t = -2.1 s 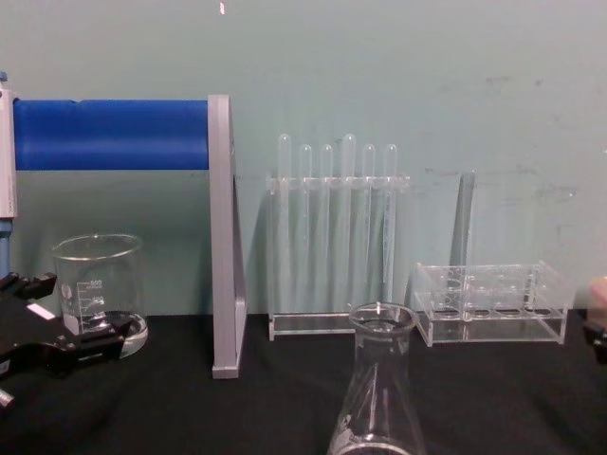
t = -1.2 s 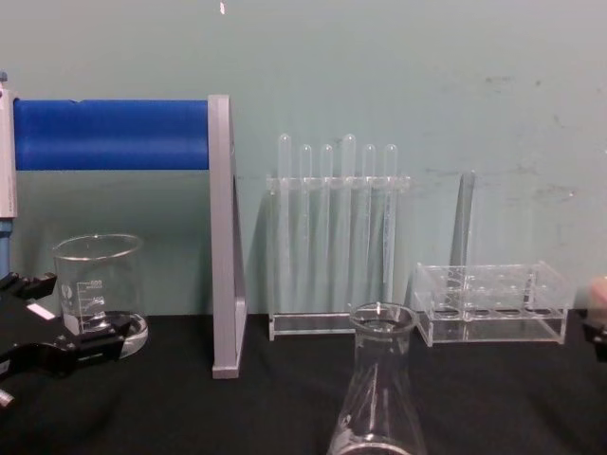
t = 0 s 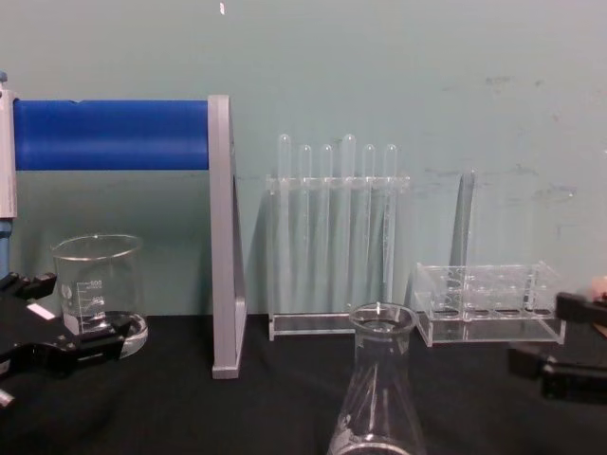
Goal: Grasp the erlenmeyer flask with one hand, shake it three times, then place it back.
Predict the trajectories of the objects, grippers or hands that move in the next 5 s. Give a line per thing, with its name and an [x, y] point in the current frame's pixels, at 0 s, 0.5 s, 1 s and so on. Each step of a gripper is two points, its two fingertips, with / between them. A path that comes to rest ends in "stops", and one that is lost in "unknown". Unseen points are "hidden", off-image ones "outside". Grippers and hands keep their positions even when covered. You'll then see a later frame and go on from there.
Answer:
glass erlenmeyer flask: [378, 421] [378, 421] [378, 421] [378, 421] [378, 421] [378, 421] [378, 421] [379, 420] [380, 419] [380, 418] [391, 372]
robot's right gripper: [515, 350]/[563, 301] [457, 379]/[496, 320] [400, 378]/[442, 323] [366, 377]/[408, 324] [350, 366]/[393, 315] [341, 363]/[384, 313] [342, 364]/[385, 314] [342, 363]/[384, 314] [350, 351]/[374, 323] [353, 348]/[372, 326] [369, 292]/[392, 274]

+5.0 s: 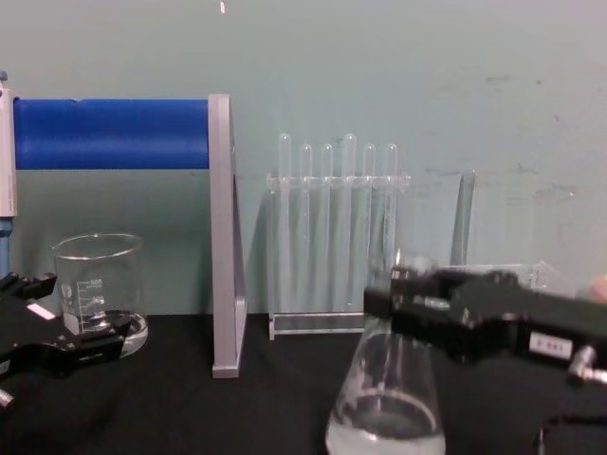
glass erlenmeyer flask: [391, 372] [419, 341] [448, 310] [476, 280] [451, 281] [426, 283] [406, 286] [396, 293] [385, 301] [420, 296] [484, 282]
robot's right gripper: [369, 292]/[392, 274] [443, 195]/[476, 187] [545, 188]/[582, 184] [474, 193]/[509, 185] [256, 225]/[291, 207] [278, 223]/[312, 206] [475, 188]/[510, 179] outside [470, 200]/[506, 191] [275, 227]/[310, 212] [337, 209]/[372, 197]

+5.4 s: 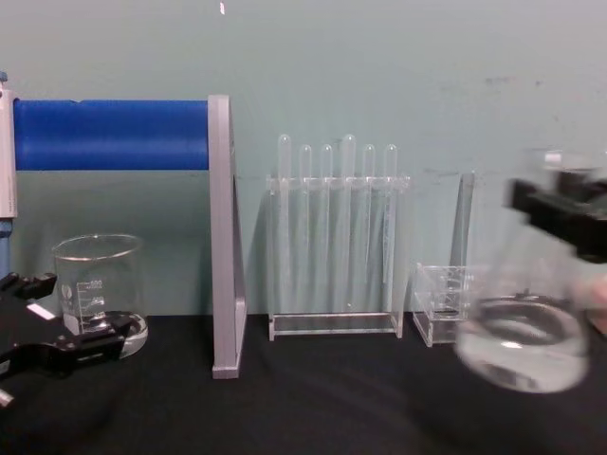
glass erlenmeyer flask: [536, 272] [461, 288] [386, 304] [410, 306] [499, 297] [589, 289] [532, 301] [438, 319] [362, 337] [357, 358] [363, 388]
robot's right gripper: [519, 189]/[557, 181] outside [423, 209]/[458, 198] [292, 227]/[326, 212] [432, 204]/[466, 193] [604, 205]/outside [526, 213]/[562, 204] [355, 243]/[388, 228] [337, 249]/[370, 233] [330, 274]/[360, 256] [336, 309]/[364, 289]

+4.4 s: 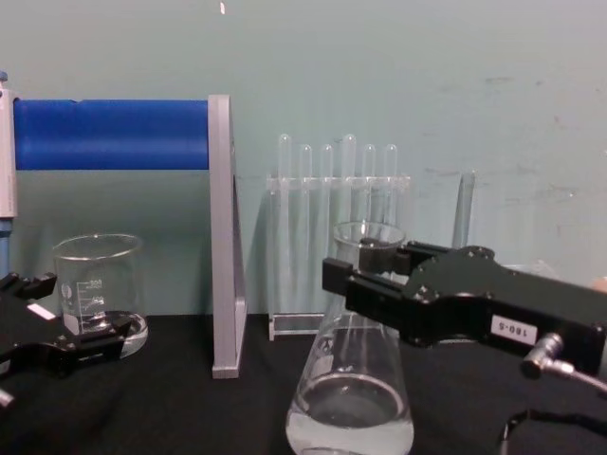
glass erlenmeyer flask: [357, 352] [361, 383] [368, 407] [366, 420] [367, 426] stops
robot's right gripper: [330, 267]/[361, 249] [334, 301]/[362, 281] [344, 331]/[370, 310] [338, 345]/[365, 323] [338, 357]/[364, 334] [339, 360]/[366, 338] [339, 361]/[365, 338] [339, 362]/[365, 339] [327, 375]/[376, 332] [324, 379]/[381, 328] [325, 382]/[382, 331]

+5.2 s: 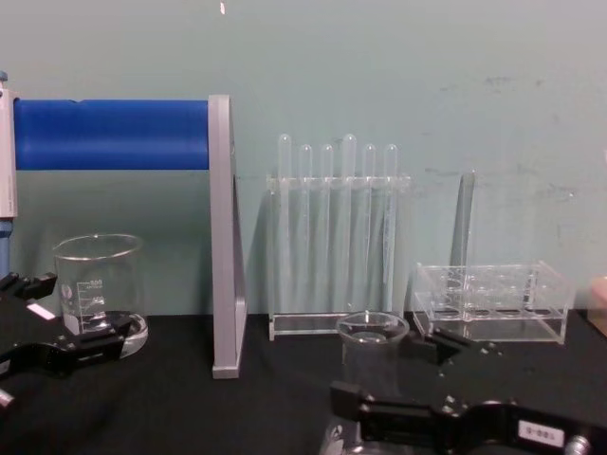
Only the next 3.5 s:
robot's right gripper: [335, 390]/[392, 338] [401, 414]/[455, 355] [501, 334]/[567, 297] [503, 316]/[573, 292] [497, 354]/[566, 331] stops

